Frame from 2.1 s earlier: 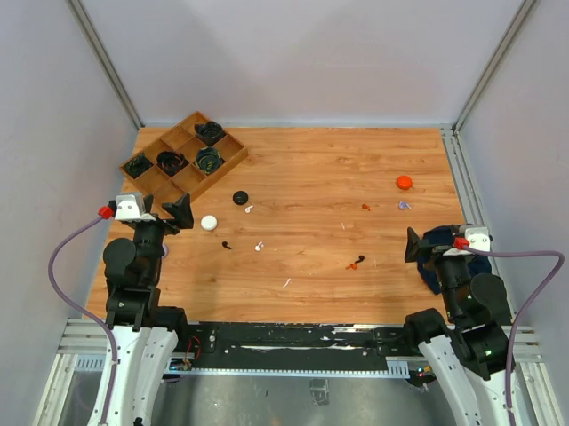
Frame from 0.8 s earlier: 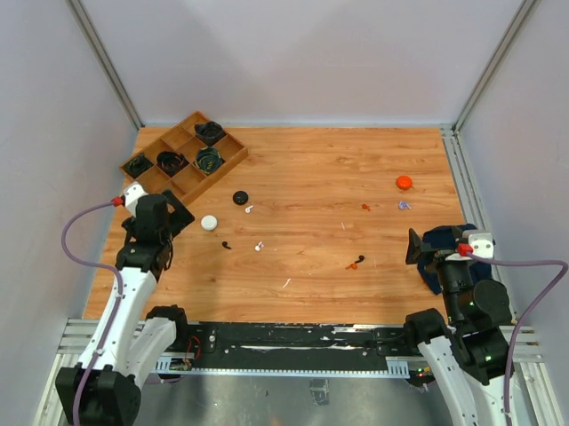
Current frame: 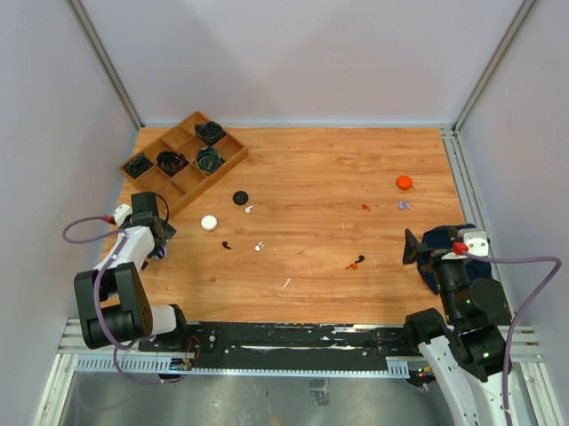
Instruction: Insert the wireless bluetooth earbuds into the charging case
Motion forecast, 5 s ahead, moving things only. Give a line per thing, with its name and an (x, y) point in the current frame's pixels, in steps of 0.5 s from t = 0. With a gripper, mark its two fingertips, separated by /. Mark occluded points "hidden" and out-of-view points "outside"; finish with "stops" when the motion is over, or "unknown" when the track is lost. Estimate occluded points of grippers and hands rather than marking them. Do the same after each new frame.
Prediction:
lavender charging case: (160, 251) (160, 251) (167, 248) (181, 239) (206, 229) (230, 220) (248, 216) (257, 210) (258, 206) (259, 203) (265, 203)
robot's left gripper: (144, 262)/(163, 239) (148, 260)/(164, 241) (157, 253)/(167, 240) (173, 242)/(182, 229) (203, 229)/(210, 218) (228, 220)/(234, 210) (245, 215)/(250, 204) (255, 210)/(258, 198) (256, 207)/(258, 195) (256, 204)/(258, 192) (254, 204)/(257, 188)
robot's right gripper: (408, 228)/(448, 225) (408, 228)/(448, 224) (407, 228)/(447, 224) (393, 228)/(431, 219) (365, 223)/(396, 210) (334, 221)/(359, 204) (299, 225)/(321, 207) (272, 218)/(291, 201) (259, 210)/(274, 195) (257, 206)/(263, 199) (261, 206)/(265, 200)

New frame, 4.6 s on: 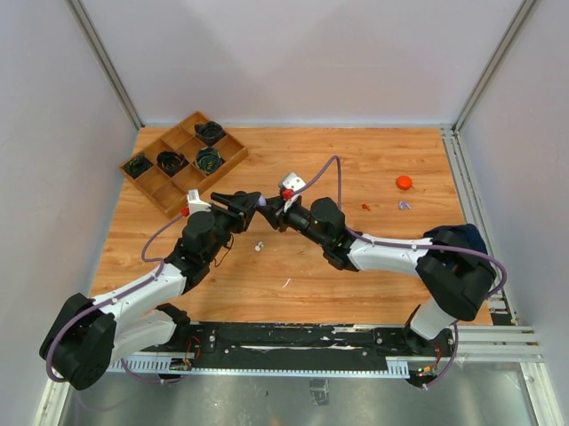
lavender charging case: (259, 202) (268, 203) (286, 216) (303, 231) (300, 235) (297, 236) (295, 235) stops
robot's left gripper: (256, 204)/(258, 192) (250, 204)/(255, 189) (254, 196)/(271, 205) (279, 214)/(287, 246) (292, 224)/(293, 247) (295, 230)/(295, 247) (296, 229)/(296, 245) (297, 226)/(298, 244) (297, 227)/(298, 241) stops
robot's right gripper: (257, 206)/(262, 200) (264, 206)/(268, 200) (292, 221)/(295, 214) (306, 236)/(308, 228) (303, 243)/(304, 235) (299, 241)/(300, 233) (298, 240)/(299, 232) stops

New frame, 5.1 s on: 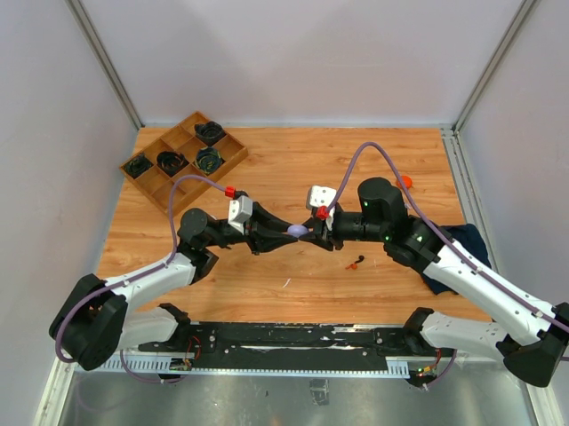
lavender charging case: (297, 231) (293, 232) (291, 232) (290, 232) (290, 232) (289, 234) (281, 228) (272, 229) (267, 225) stops
robot's left gripper: (297, 230)/(298, 238) (292, 230)/(292, 238) (289, 231)/(290, 239) (288, 232)/(289, 239) (288, 232)/(290, 240) (289, 236)/(290, 244) (280, 231)/(283, 237) (269, 232)/(272, 238) (264, 227)/(268, 234) stops
robot's right gripper: (299, 237)/(301, 227) (296, 241)/(300, 218) (294, 236)/(300, 213) (295, 234)/(301, 213) (295, 233)/(302, 212) (296, 228)/(304, 205) (302, 215)/(314, 194) (342, 202)/(359, 191) (383, 199)/(397, 197) (401, 199)/(410, 198) (404, 205)/(410, 204)

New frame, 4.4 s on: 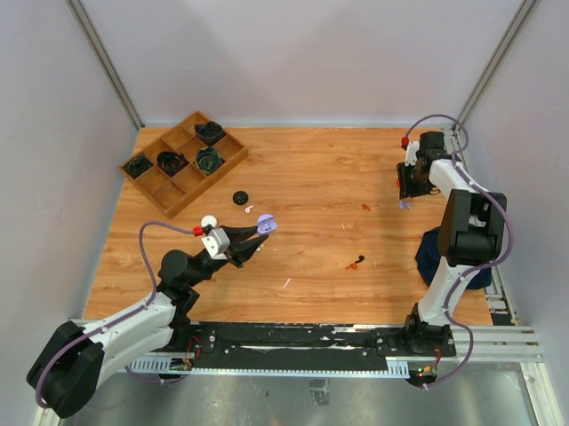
lavender charging case: (267, 225) (267, 225) (267, 225) (267, 225) (267, 226) (267, 226) (267, 226) (268, 226) (268, 217) (270, 210) (272, 209)
lavender earbud: (402, 205) (400, 210) (397, 214) (395, 219) (373, 229) (369, 231) (370, 231) (362, 230) hidden hidden (295, 206)
lavender earbud: (406, 205) (406, 211) (406, 217) (406, 223) (406, 223) (406, 223) (406, 223) (406, 223) (406, 223) hidden (406, 223)
robot's left gripper: (264, 227)/(268, 234) (264, 228)/(268, 234) (264, 229)/(269, 235) (264, 229)/(268, 235) (264, 229)/(268, 235) (264, 229)/(268, 236) (264, 230)/(268, 236) (265, 229)/(269, 236) (264, 222)/(269, 228) (268, 213)/(273, 219) (269, 211)/(274, 217)
robot's right gripper: (400, 197)/(410, 196) (404, 204)/(410, 203) (405, 206)/(409, 206) (393, 214)/(397, 214) (367, 225)/(371, 225) (364, 230)/(371, 229) (366, 230)/(372, 229) (361, 230)/(365, 228) (346, 207)/(350, 206) (325, 193)/(329, 190) (293, 209)/(297, 205)

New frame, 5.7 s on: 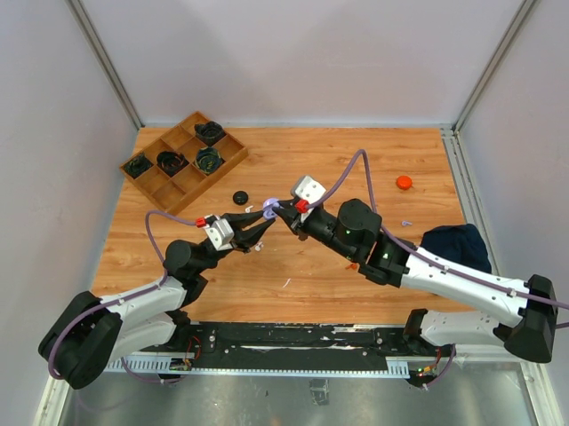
robot's right gripper: (273, 207)/(276, 202) (270, 209)/(274, 205) (269, 210)/(272, 206) (269, 210)/(273, 206) (271, 211)/(274, 207) (271, 211)/(275, 207) (270, 211)/(274, 206) (269, 212)/(276, 204) (268, 216)/(278, 204) (273, 219)/(289, 199) (286, 212)/(304, 193)

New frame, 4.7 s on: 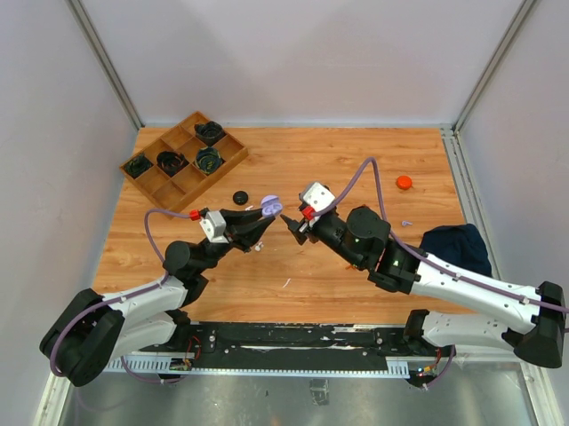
lavender charging case: (271, 206) (274, 210) (275, 212) (275, 212) (274, 211) (267, 214) (261, 215) (259, 217) stops
lavender earbud: (275, 209) (278, 212) (279, 213) (279, 214) (278, 212) (271, 215) (265, 217) (263, 218) stops
robot's left gripper: (270, 210)/(274, 216) (273, 214)/(277, 221) (274, 215)/(277, 222) (274, 216)/(278, 223) (273, 215)/(277, 222) (266, 218)/(270, 224) (259, 219)/(264, 225) stops
robot's right gripper: (281, 214)/(298, 194) (286, 211)/(304, 192) (281, 216)/(297, 196) (275, 218)/(291, 197) (275, 217)/(291, 196) (311, 207)/(330, 189) (363, 205)/(385, 196) (389, 215)/(409, 215) (395, 216)/(413, 219) (392, 224)/(408, 227) (396, 228)/(410, 230)

